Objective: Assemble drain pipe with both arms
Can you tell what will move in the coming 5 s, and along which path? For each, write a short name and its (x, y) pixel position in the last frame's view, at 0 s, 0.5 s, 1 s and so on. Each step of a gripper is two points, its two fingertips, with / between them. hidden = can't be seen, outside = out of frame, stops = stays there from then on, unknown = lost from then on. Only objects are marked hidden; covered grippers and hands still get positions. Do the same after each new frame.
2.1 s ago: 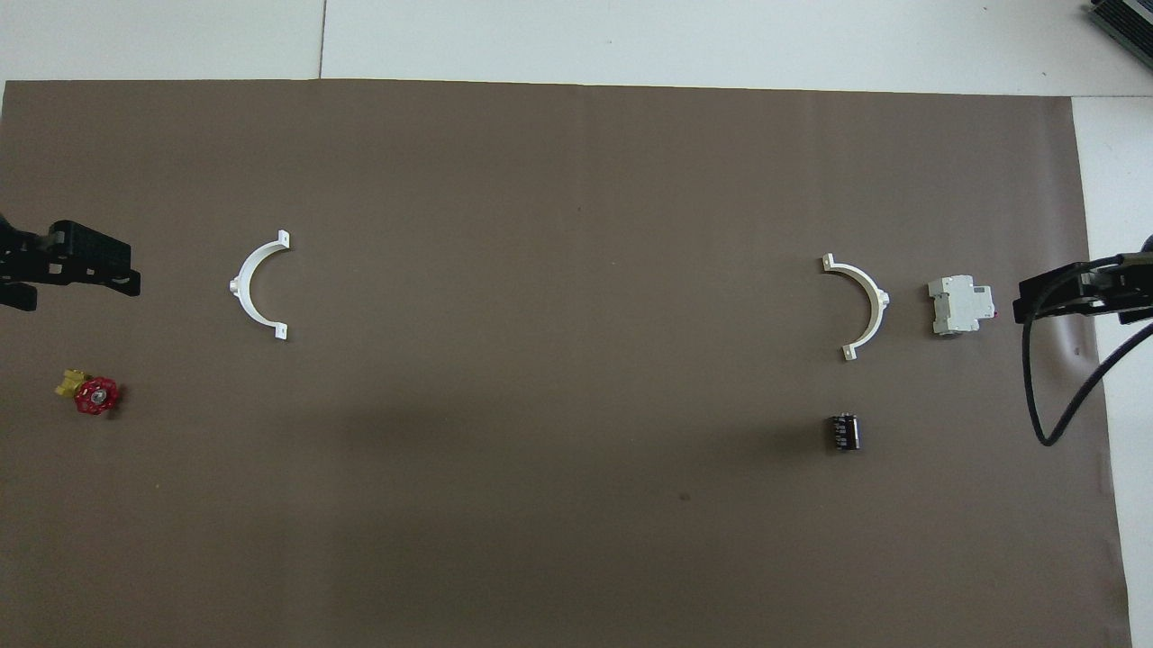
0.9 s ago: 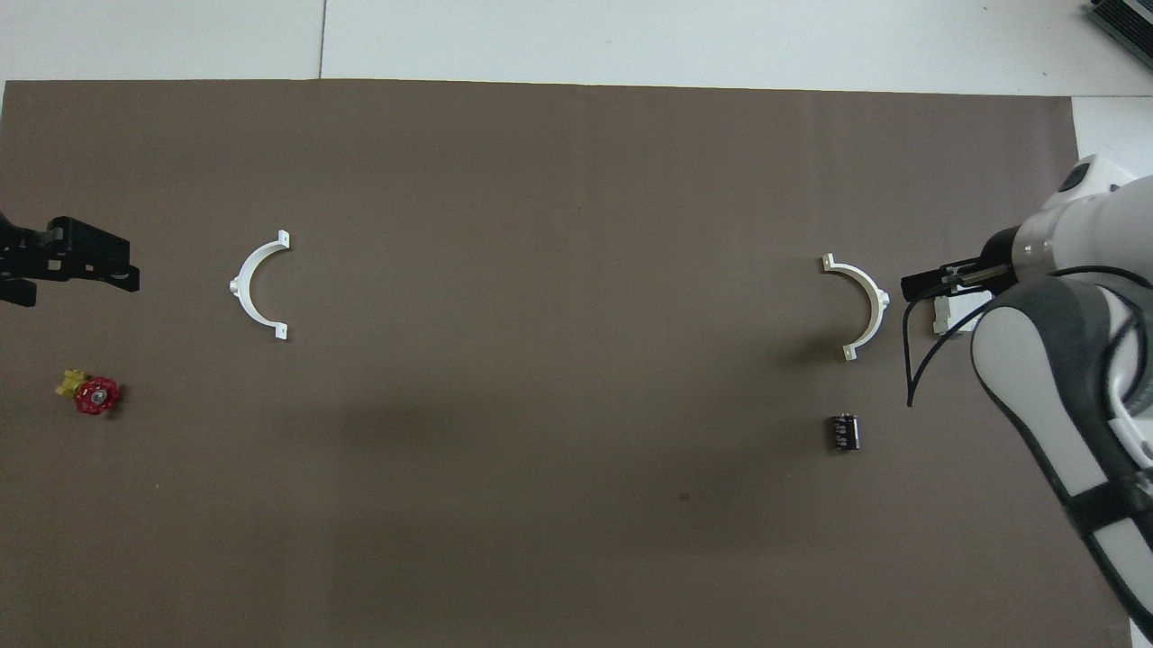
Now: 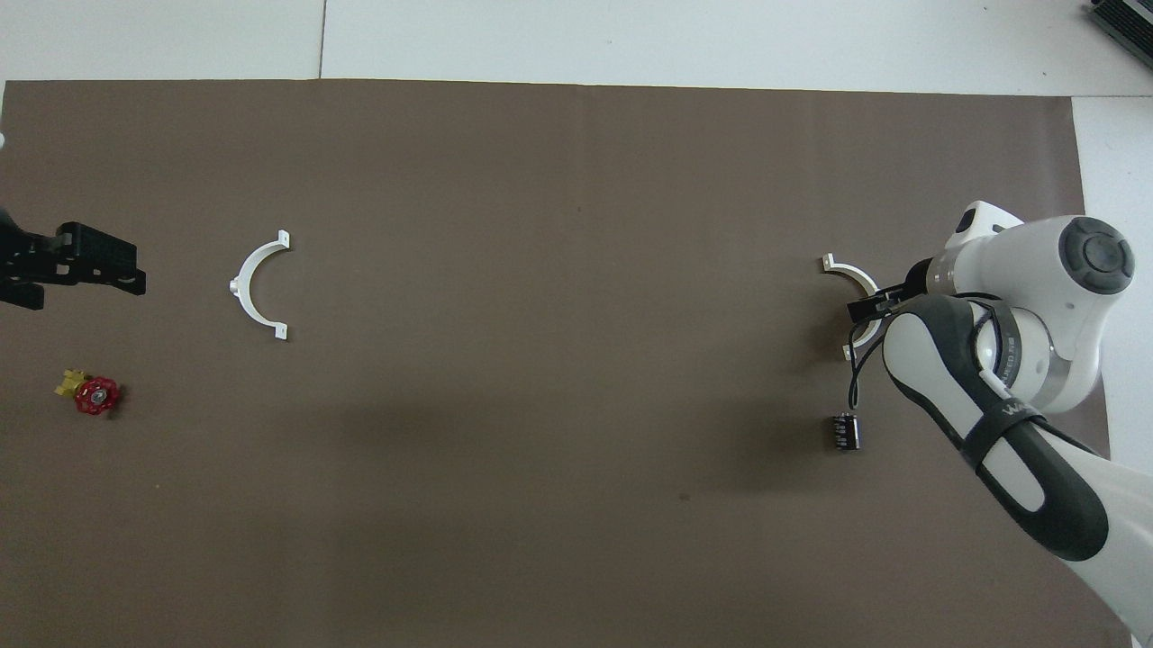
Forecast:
white half-ring pipe clamp: (859, 306) (859, 309) (856, 306) (735, 291) (655, 310) (585, 329) stops
robot's left gripper: (128, 280)/(31, 295) (129, 279)/(32, 294) (129, 279)/(32, 294) (130, 279)/(33, 294) (133, 281)/(37, 295) (133, 282)/(37, 297) (135, 282)/(39, 297) (141, 273)/(48, 288) (200, 263)/(122, 277) (235, 272)/(171, 295) (256, 285)/(197, 311)
robot's right gripper: (904, 287)/(855, 306) (885, 290)/(872, 295) (850, 277)/(837, 280) (739, 290)/(725, 289) (634, 318)/(620, 317) (610, 327)/(596, 327) (609, 331)/(595, 331) (627, 323)/(577, 323) (771, 280)/(700, 269) (944, 306)/(866, 301) (1036, 319)/(959, 318)

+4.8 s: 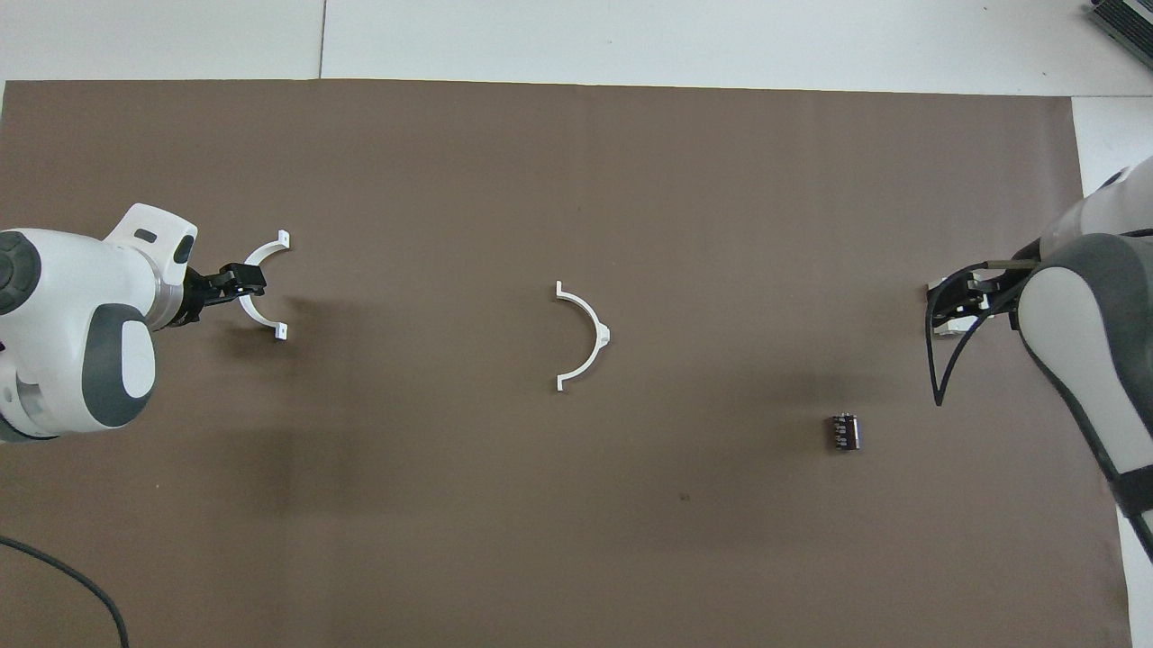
white half-ring pipe clamp: (259, 284) (259, 284) (259, 284) (274, 286) (344, 280) (434, 295) (490, 309) (511, 321) (526, 332) stops
robot's left gripper: (250, 282)/(190, 307) (260, 285)/(202, 311) (257, 289)/(222, 305) (244, 296)/(240, 298) (327, 284)/(323, 287) (434, 308)/(430, 310) (495, 332)/(491, 334) (503, 339)/(499, 341) (523, 346)/(519, 348) stops
robot's right gripper: (1009, 317)/(932, 315) (1072, 311)/(990, 311) outside/(1082, 312) outside/(1073, 321) outside/(1064, 325) (1145, 317)/(1044, 321) (1127, 313)/(1027, 320) stops

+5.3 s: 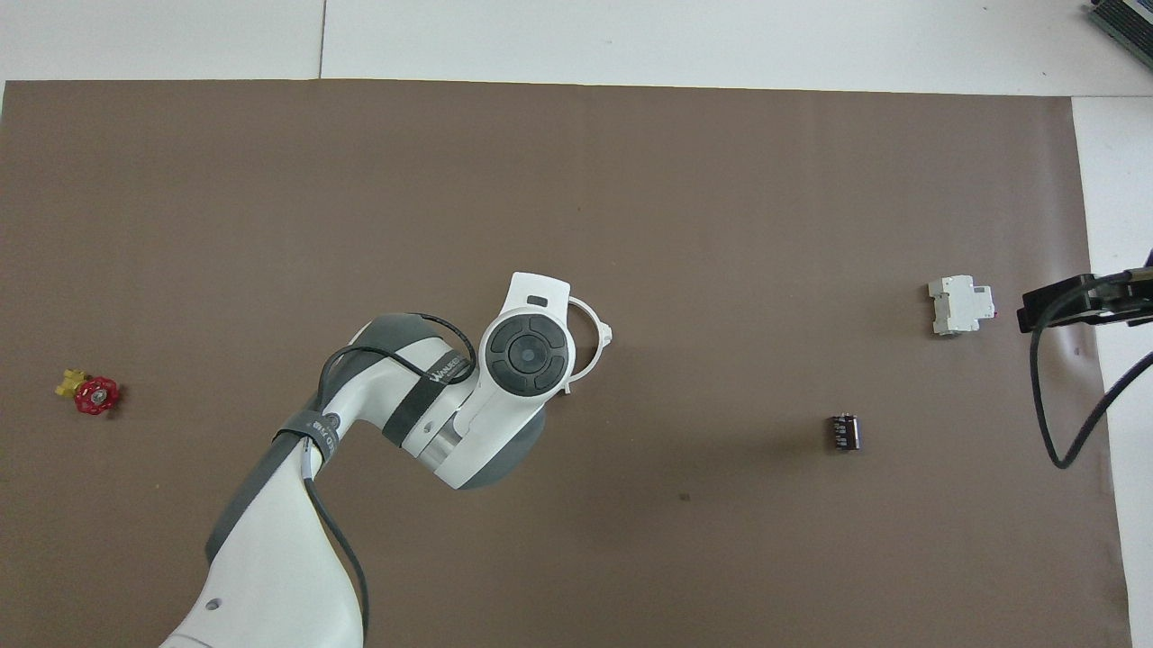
robot's left gripper: (525, 348)/(521, 350) (525, 348)/(522, 351) (527, 349)/(523, 352) (527, 349)/(523, 352) (527, 349)/(523, 352) (527, 350)/(523, 352) (532, 354)/(520, 361) (551, 347)/(500, 380) (545, 341)/(493, 376) (412, 292)/(335, 330) (147, 304)/(48, 318)

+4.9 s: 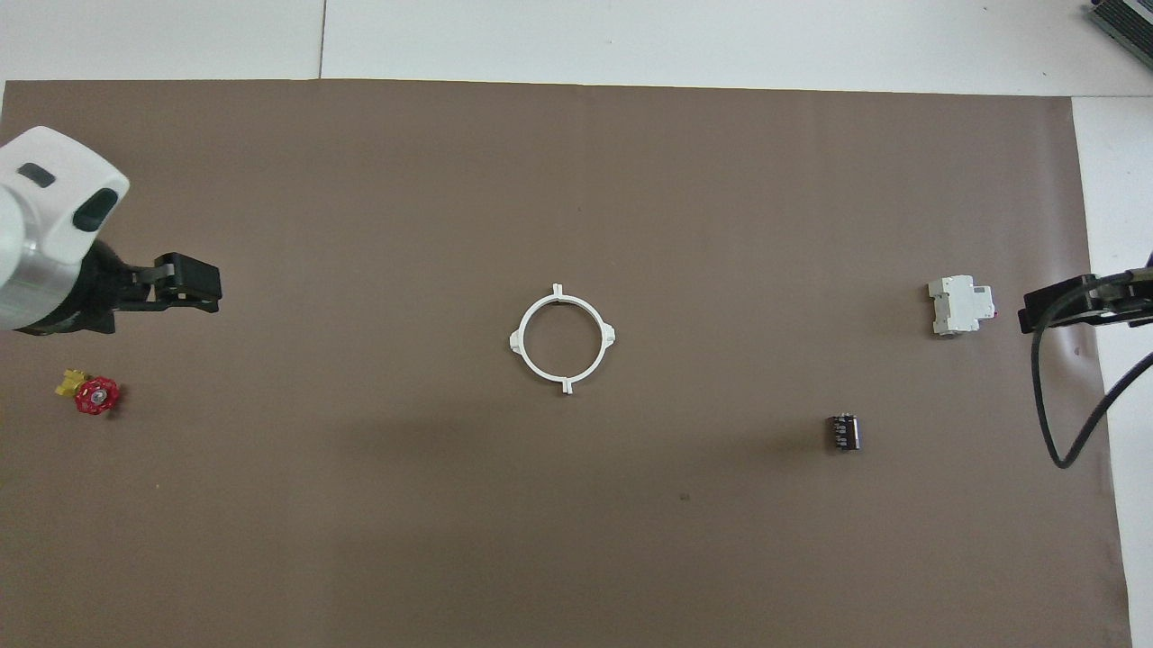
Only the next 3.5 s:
robot's left gripper: (202, 297)/(106, 318) (51, 327)/outside (116, 313)/(21, 312) (143, 310)/(44, 306) (79, 294)/outside (112, 298)/(10, 297) stops

